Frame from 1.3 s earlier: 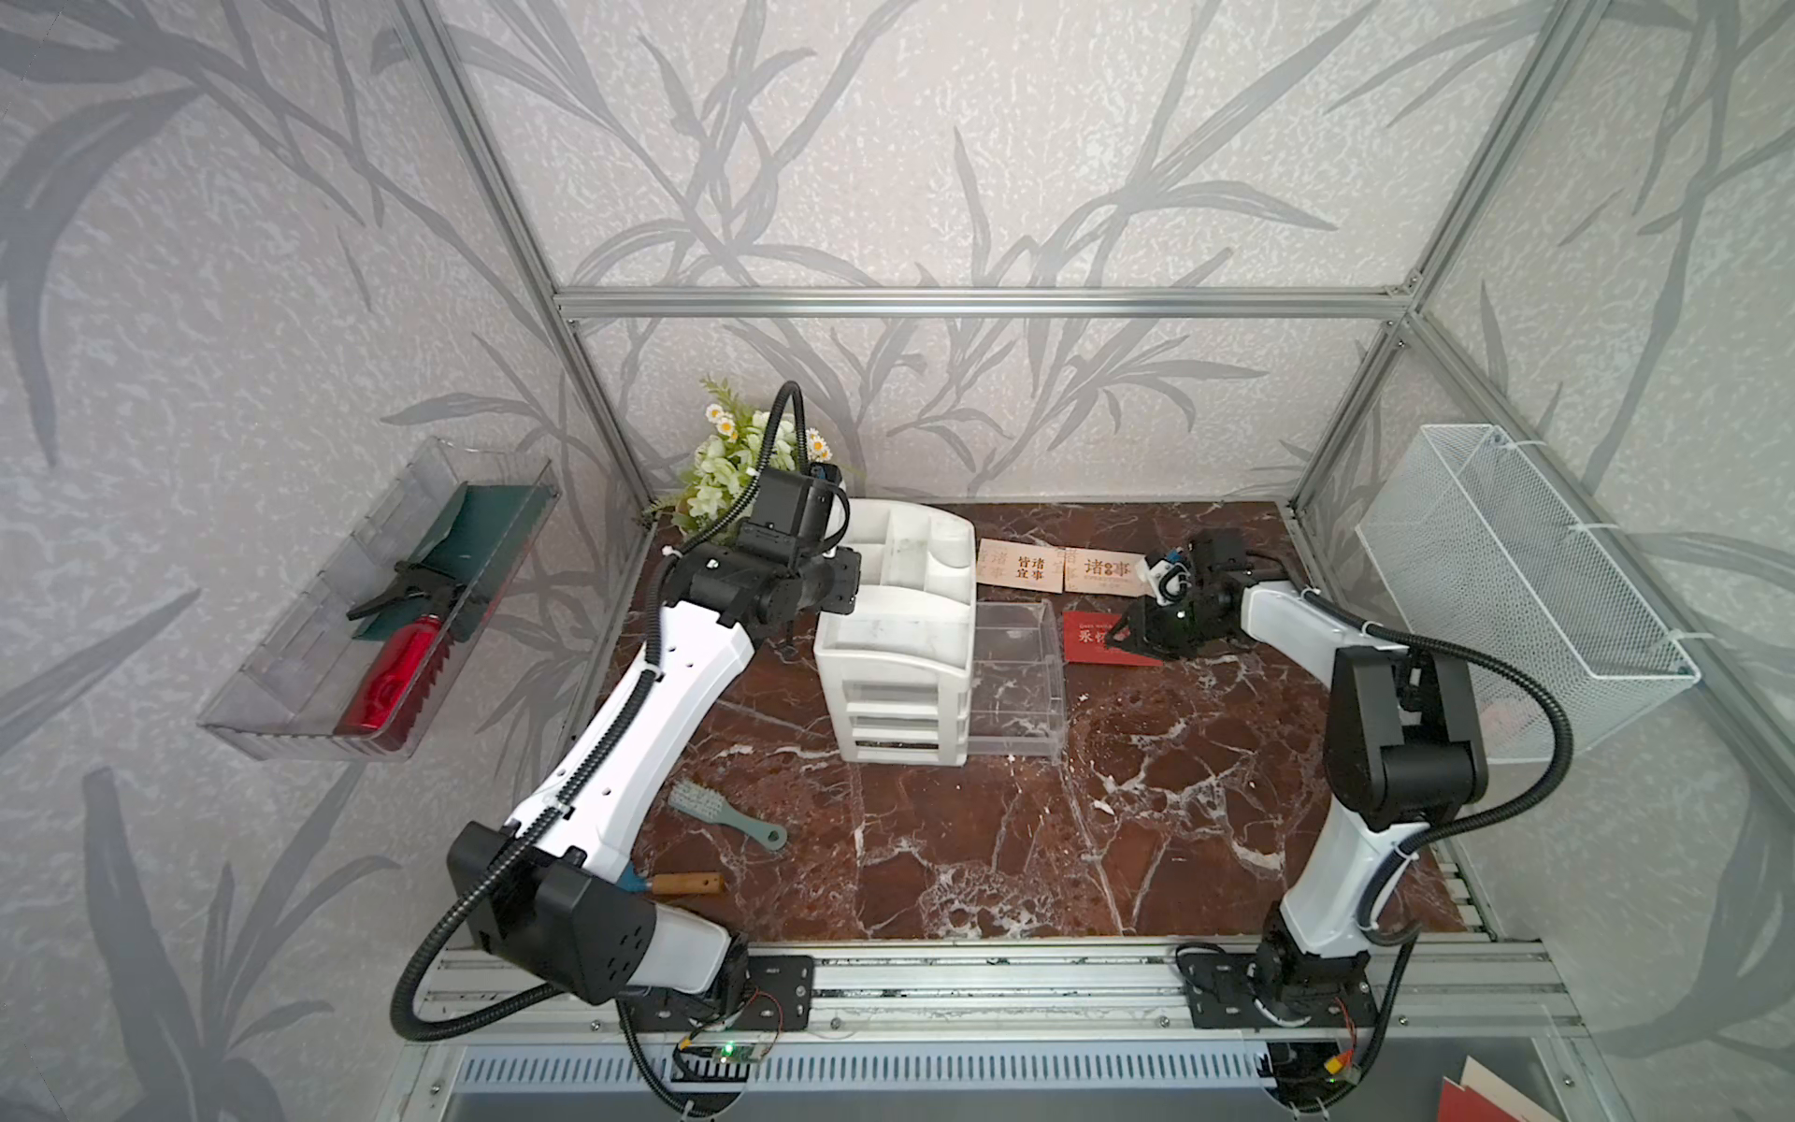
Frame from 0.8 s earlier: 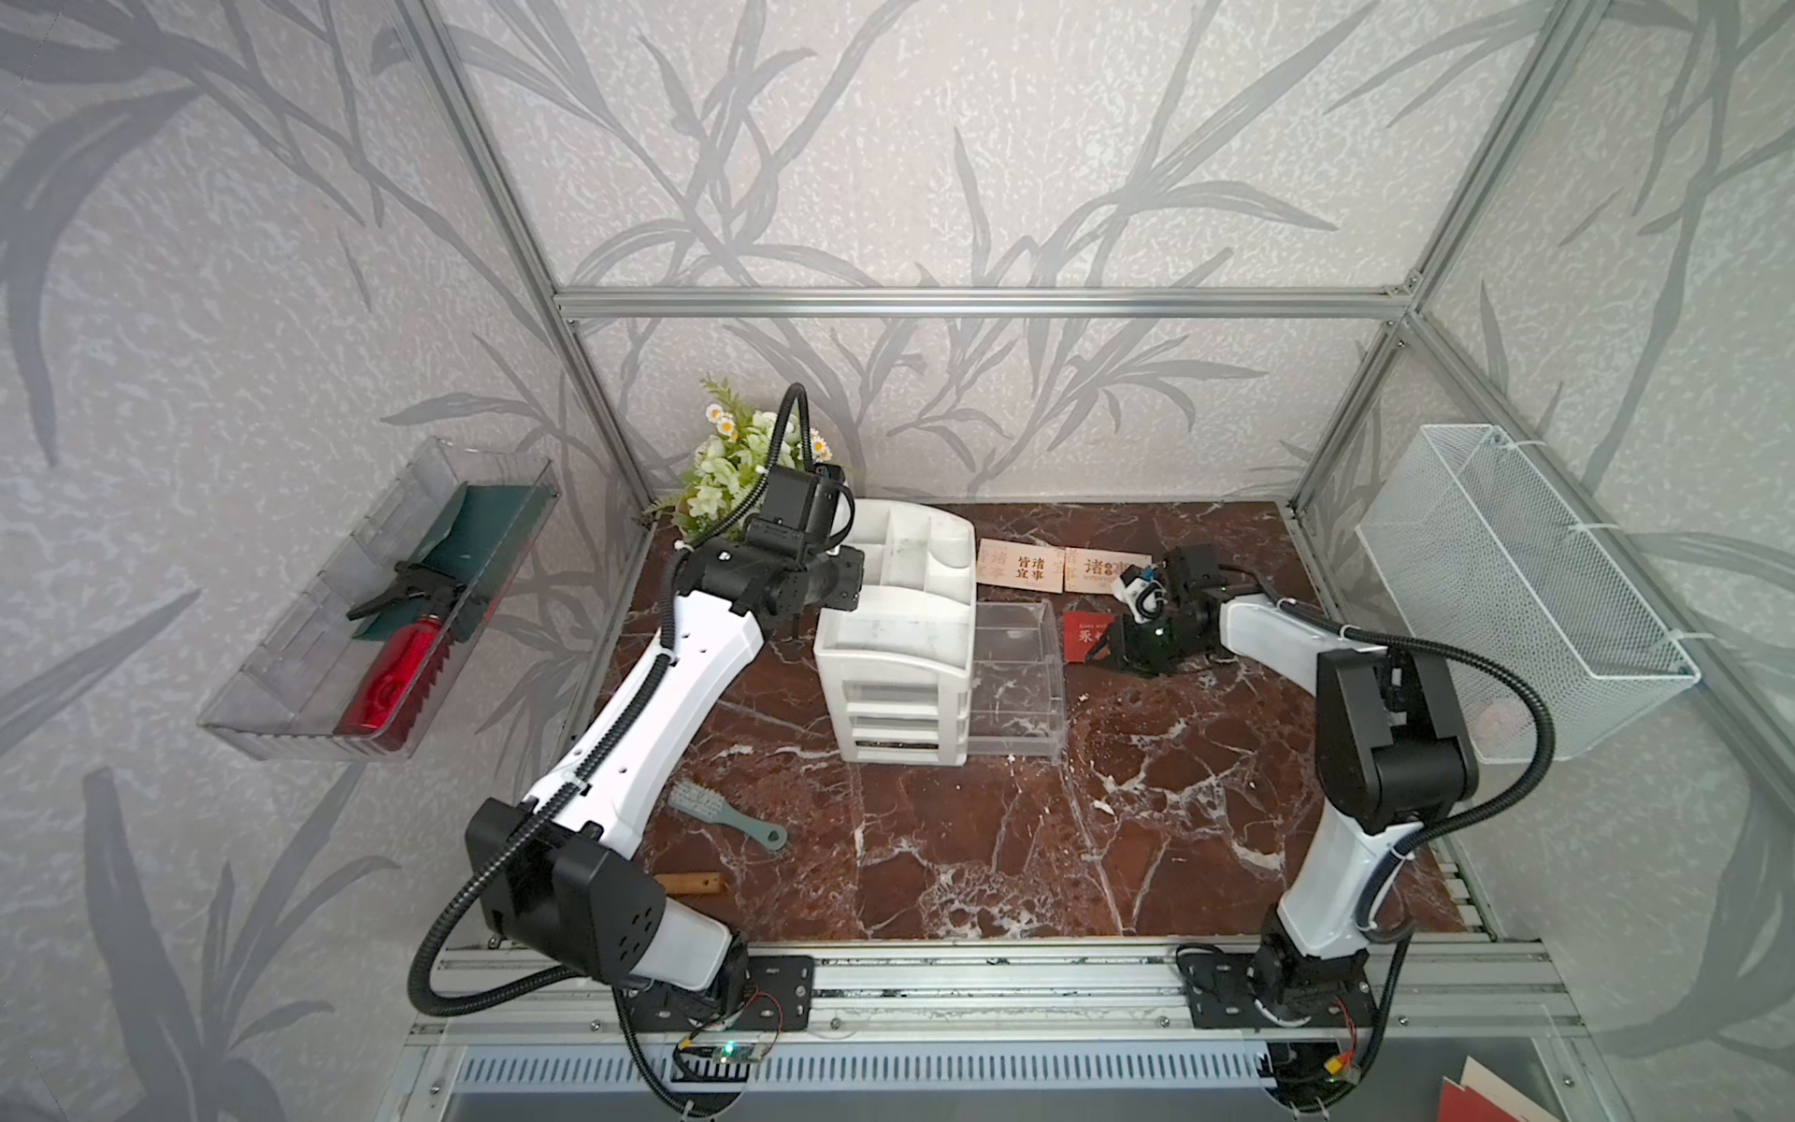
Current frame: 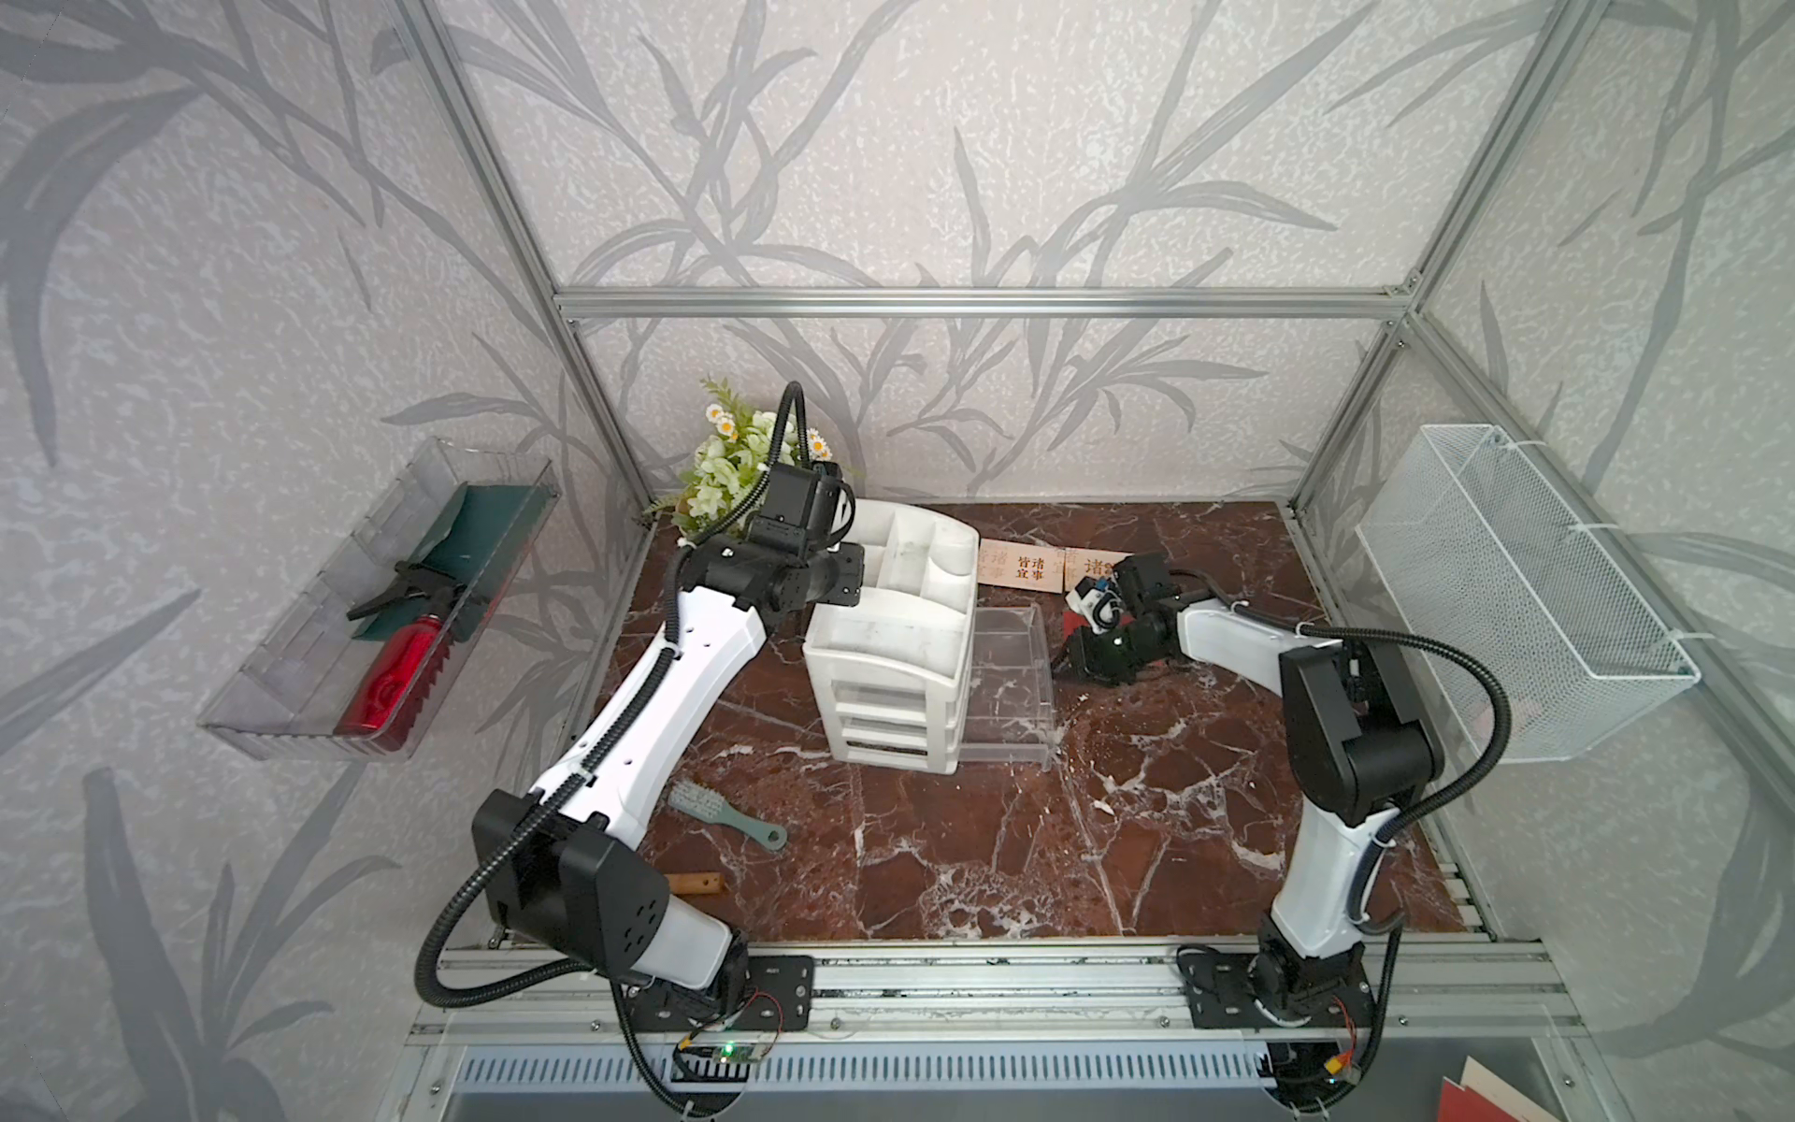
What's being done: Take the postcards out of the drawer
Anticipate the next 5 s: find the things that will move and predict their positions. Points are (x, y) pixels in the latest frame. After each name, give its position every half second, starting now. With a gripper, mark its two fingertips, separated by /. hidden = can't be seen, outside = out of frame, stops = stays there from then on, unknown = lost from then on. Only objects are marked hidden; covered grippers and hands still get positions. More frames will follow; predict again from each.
clear plastic drawer: (1004, 684) (966, 684) (926, 684) hidden hidden hidden hidden hidden hidden hidden hidden
robot's left gripper: (833, 567)/(840, 568) (834, 567)/(840, 567) (834, 567)/(841, 567) (836, 564)/(844, 564) (870, 555)/(885, 555) (878, 558)/(898, 557) (865, 549)/(895, 550) (795, 518)/(846, 524) (703, 545)/(798, 553) (672, 631)/(754, 623) (687, 657)/(759, 645)
robot's right gripper: (1046, 675)/(1060, 678) (1011, 677)/(1024, 679) (975, 681)/(986, 683) (962, 670)/(973, 674) (980, 646)/(990, 651) (995, 628)/(1006, 634) (1001, 624)/(1013, 628) (1058, 596)/(1085, 601) (1138, 586)/(1188, 593) (1202, 614)/(1271, 625) (1205, 640)/(1274, 651)

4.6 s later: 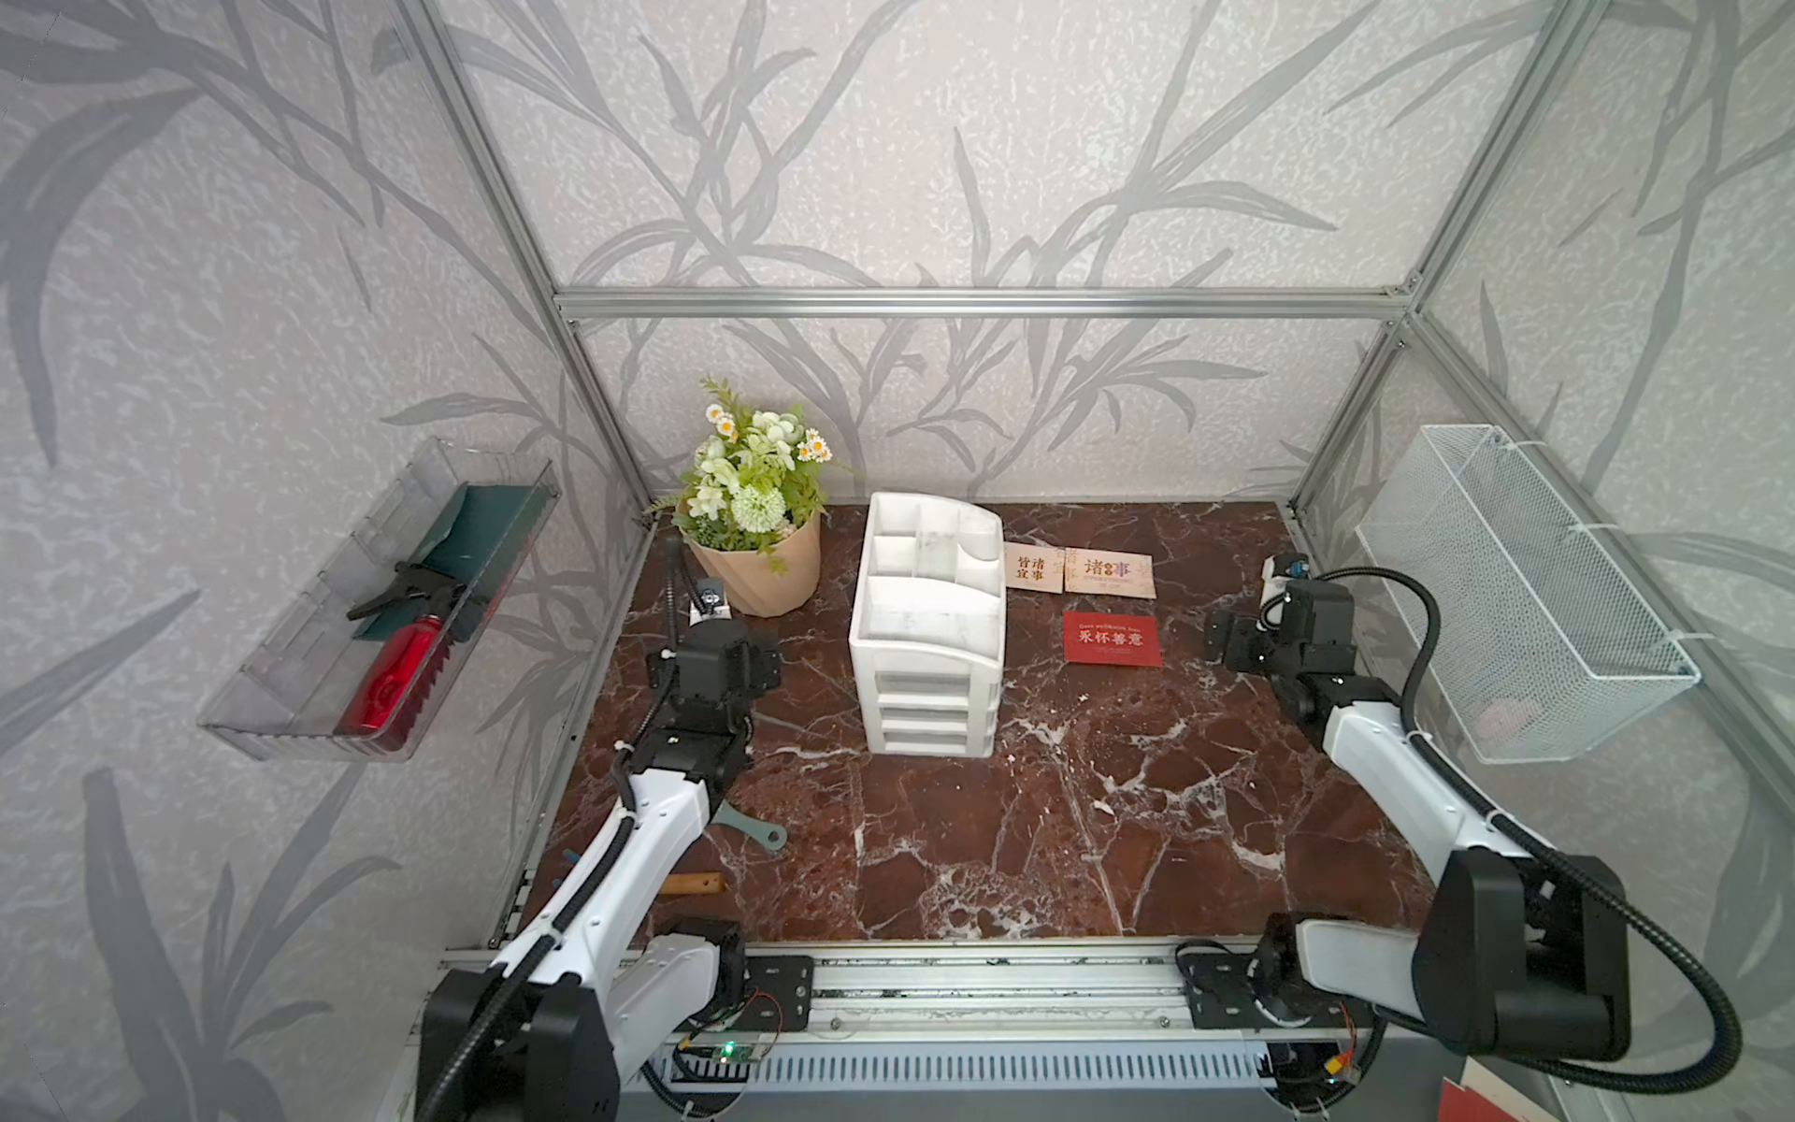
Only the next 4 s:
robot's left gripper: (674, 645)/(754, 635) (692, 656)/(764, 645) (710, 652)/(778, 645) stops
robot's right gripper: (1209, 621)/(1279, 633) (1203, 635)/(1272, 644) (1174, 658)/(1237, 661) (1138, 653)/(1197, 639) stops

